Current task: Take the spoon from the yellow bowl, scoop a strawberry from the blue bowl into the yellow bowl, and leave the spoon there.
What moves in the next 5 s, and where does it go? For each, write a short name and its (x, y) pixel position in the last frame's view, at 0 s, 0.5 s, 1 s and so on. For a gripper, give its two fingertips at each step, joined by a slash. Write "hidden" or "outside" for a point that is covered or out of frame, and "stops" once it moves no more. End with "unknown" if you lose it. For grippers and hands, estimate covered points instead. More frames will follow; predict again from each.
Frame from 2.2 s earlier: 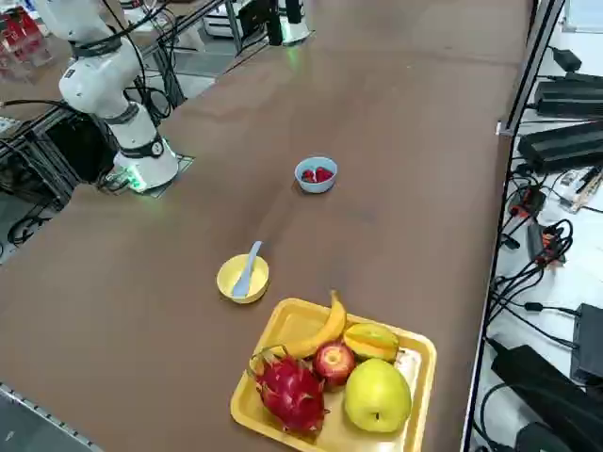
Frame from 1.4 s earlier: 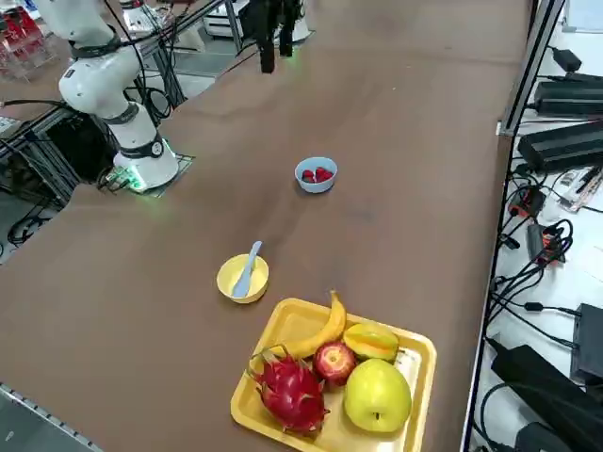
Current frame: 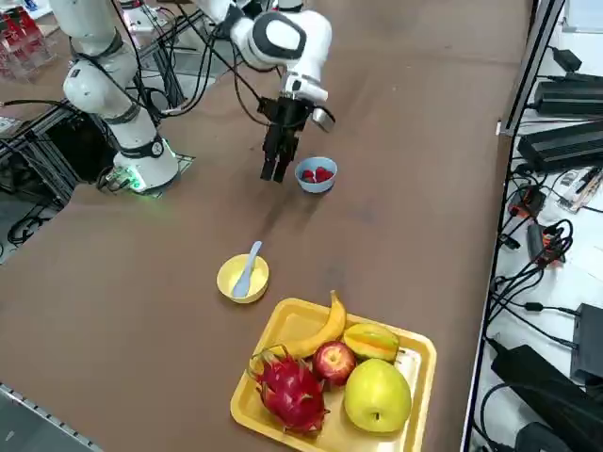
gripper: (265, 180)/(278, 183) (263, 211)/(274, 220) (256, 232)/(267, 242) (245, 241)/(255, 254) stops

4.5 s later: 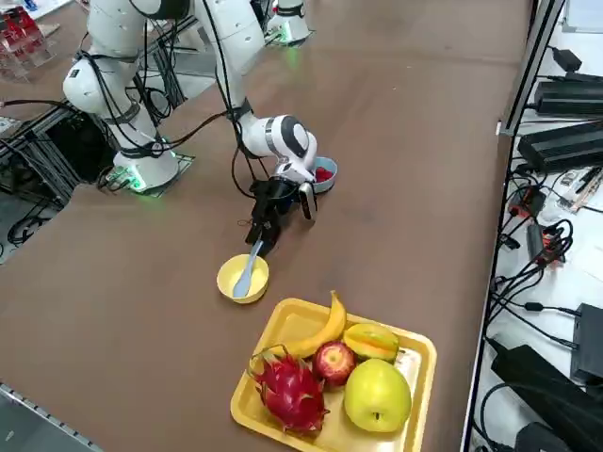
light blue spoon: (246, 272) (246, 272) (246, 272) (246, 272) (247, 271) (247, 271) (248, 271) (249, 271) (255, 266) (266, 251) (280, 217)
gripper: (249, 244)/(256, 258) (249, 244)/(255, 257) (248, 244)/(255, 257) (247, 245)/(253, 257) (247, 246)/(252, 255) (249, 246)/(253, 255) (251, 247)/(255, 254) (255, 249)/(256, 251) (256, 247)/(258, 249) (269, 229)/(272, 231) (280, 195)/(283, 197)

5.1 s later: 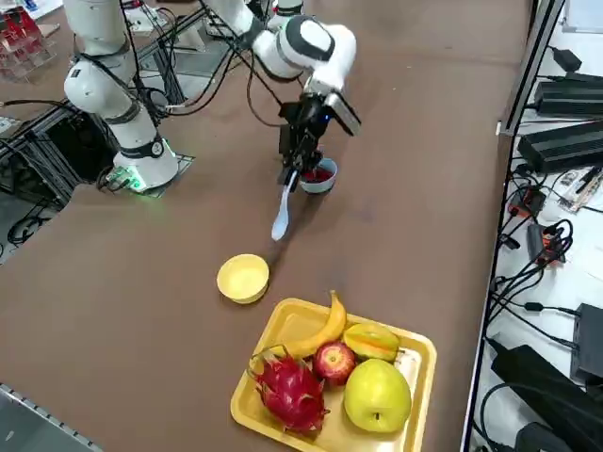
light blue spoon: (284, 208) (300, 162) (317, 116) (321, 121) (324, 126) (322, 135) (320, 143) (319, 148) (318, 150) stops
gripper: (285, 184)/(288, 186) (305, 131)/(308, 132) (316, 99)/(318, 100) (321, 104)/(323, 104) (322, 115)/(324, 115) (321, 125)/(323, 124) (319, 131)/(321, 131) (318, 135)/(320, 134) (317, 133)/(318, 132) (318, 137)/(319, 136) (319, 141)/(320, 139)

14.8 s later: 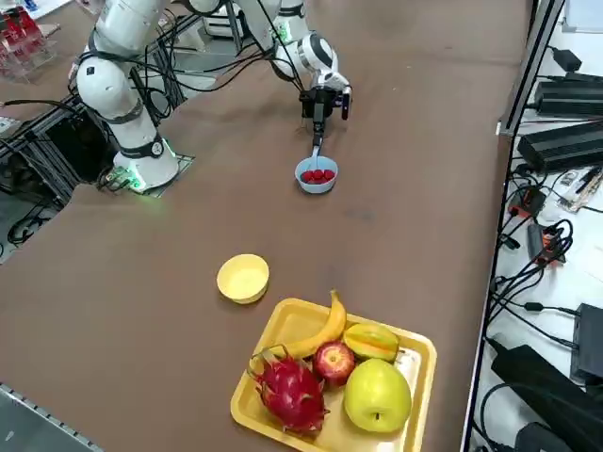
light blue spoon: (314, 161) (312, 162) (311, 163) (310, 162) (310, 160) (310, 157) (312, 151) (314, 144) (316, 138) (312, 143) (304, 157)
red strawberry with green top: (307, 176) (307, 177) (306, 177) (306, 176) (306, 174) (306, 171) (308, 164) (310, 157) (311, 152) (306, 158) (297, 172)
gripper: (316, 146)/(316, 149) (313, 149)/(313, 152) (312, 150)/(313, 152) (314, 148)/(314, 151) (313, 145)/(313, 147) (312, 142)/(312, 145) (312, 137)/(313, 140) (317, 129)/(317, 132) (322, 119)/(322, 122) (322, 117)/(322, 120) (312, 134)/(313, 137)

